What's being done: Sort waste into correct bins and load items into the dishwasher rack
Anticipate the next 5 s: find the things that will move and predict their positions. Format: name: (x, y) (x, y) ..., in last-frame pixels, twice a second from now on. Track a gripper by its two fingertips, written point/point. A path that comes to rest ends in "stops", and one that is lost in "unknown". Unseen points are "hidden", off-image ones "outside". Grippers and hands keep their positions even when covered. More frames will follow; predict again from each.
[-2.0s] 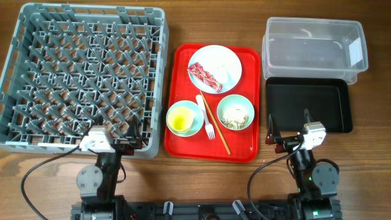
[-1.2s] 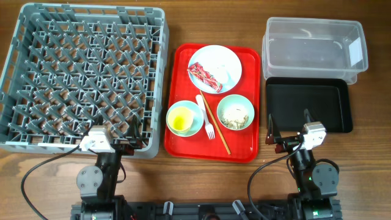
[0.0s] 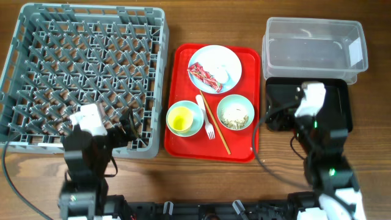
crumpled white napkin: (219, 71) (219, 71) hidden (219, 71) hidden (290, 61) (293, 61) stops
red wrapper: (205, 76) (205, 76) (205, 76) (205, 76) (205, 76) (205, 76) (205, 76) (203, 78) (212, 63) (237, 57) (267, 54)
robot's right gripper: (266, 94)/(297, 92) (249, 72)/(276, 67) (218, 59)/(241, 52) (216, 74)/(226, 73) (225, 72)/(226, 72) (286, 27)/(308, 33) (215, 58)/(235, 53) (203, 86)/(221, 80) (216, 83)/(216, 83) (288, 37)/(296, 41) (254, 63)/(277, 67)

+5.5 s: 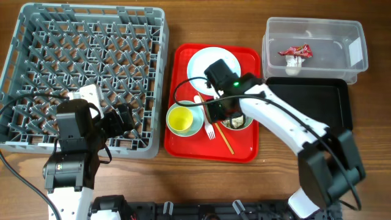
green bowl: (235, 112) (235, 112) (240, 110) (276, 89) (284, 86) (292, 88) stops
rice and food scraps: (235, 118) (235, 118) (240, 115) (278, 95) (291, 101) (295, 107) stops
robot's right gripper: (211, 115)/(224, 112) (217, 117)/(218, 116) (219, 112)/(219, 112) (265, 77)/(265, 77) (284, 76)/(284, 76) (303, 78)/(303, 78) (305, 75)/(305, 75) stops

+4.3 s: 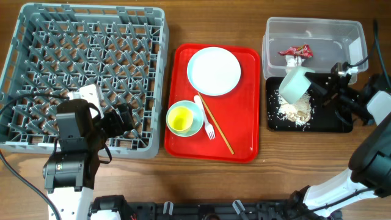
green bowl: (295, 86) (295, 86) (289, 83) (278, 83) (251, 96) (243, 111) (241, 113) stops
yellow cup: (180, 119) (180, 119) (180, 119) (180, 119) (180, 119) (180, 119) (180, 119) (180, 119) (184, 121) (194, 89) (187, 75)
robot's left gripper: (97, 113)/(129, 106) (97, 113)/(129, 106) (97, 113)/(129, 106) (97, 113)/(128, 106) (97, 113)/(128, 106) (97, 113)/(129, 106) (97, 113)/(129, 106) (97, 114)/(129, 106) (99, 114)/(130, 106) (106, 113)/(136, 107) (149, 73)/(164, 80)
robot's right gripper: (305, 75)/(305, 75) (305, 75)/(305, 75) (305, 75)/(305, 75) (278, 71)/(278, 71) (238, 98)/(238, 98) (224, 118)/(225, 118) (217, 113)/(230, 110) (202, 115)/(216, 109) (189, 123)/(201, 119) (200, 92)/(201, 92) (191, 76)/(191, 76)

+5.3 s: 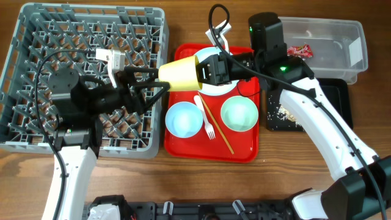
yellow cup: (180, 74) (178, 77) (177, 77) (160, 72) (122, 81) (97, 97) (100, 96) (103, 100) hidden (102, 101) (102, 101)
robot's left gripper: (159, 71)/(168, 85) (170, 71)/(176, 91) (171, 74)/(175, 86) (156, 73)/(159, 77) (108, 92)/(117, 87) (86, 104)/(97, 98) (89, 98)/(100, 92) (87, 106)/(113, 91) (118, 87)/(148, 80) (190, 107)/(213, 115) (198, 123)/(204, 126)
robot's right gripper: (187, 76)/(187, 76) (183, 80)/(183, 80) (181, 81)/(181, 82) (189, 76)/(198, 82) (245, 85)/(259, 89) (256, 85)/(272, 88) (256, 86)/(272, 89) (254, 86)/(274, 90) (270, 78)/(297, 89) (277, 78)/(304, 90) (277, 79)/(304, 91)

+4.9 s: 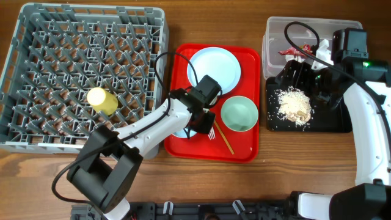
light blue bowl: (184, 120) (184, 118) (193, 113) stops
robot's left gripper: (198, 124)/(205, 126) (201, 124)/(201, 124) (208, 106)/(208, 106) (180, 68)/(180, 68) (204, 108)/(214, 112) (205, 119)/(214, 124) (207, 121)/(208, 121) (177, 68)/(177, 68) (192, 90)/(199, 92) (205, 114)/(213, 118) (204, 119)/(211, 122)

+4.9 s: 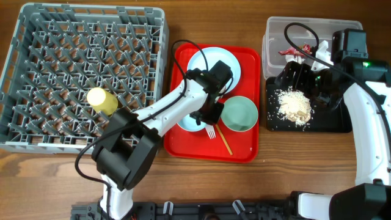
light blue bowl: (193, 113) (192, 114) (192, 115) (191, 115) (191, 115) (191, 115) (191, 115) (191, 116) (189, 114) (168, 90) (137, 53)
robot's left gripper: (204, 118)/(211, 121) (207, 123)/(207, 123) (197, 91)/(197, 91) (178, 80)/(178, 80) (181, 85)/(183, 85) (171, 91)/(195, 91) (195, 113)/(214, 120) (202, 123)/(210, 126) (203, 121)/(203, 121) (205, 98)/(205, 98) (154, 47)/(154, 47)

